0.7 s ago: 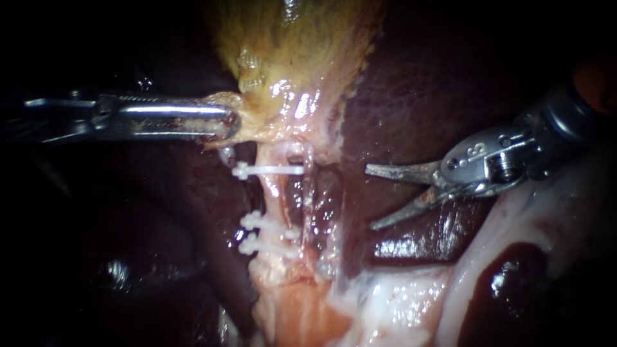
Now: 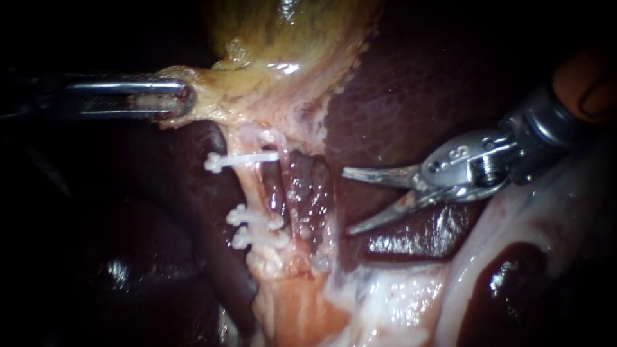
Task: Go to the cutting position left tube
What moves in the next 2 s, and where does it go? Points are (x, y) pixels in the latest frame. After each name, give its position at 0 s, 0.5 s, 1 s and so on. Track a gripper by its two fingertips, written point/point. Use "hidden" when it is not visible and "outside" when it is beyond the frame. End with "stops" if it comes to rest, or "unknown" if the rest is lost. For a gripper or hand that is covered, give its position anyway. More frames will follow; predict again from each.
pale duct with white clips: (255, 200) (255, 200) (255, 200) (250, 200) (241, 203)
right gripper: (342, 173)/(348, 232) (288, 178)/(289, 236) (262, 181)/(256, 231) (214, 179)/(207, 226) (182, 188)/(180, 233)

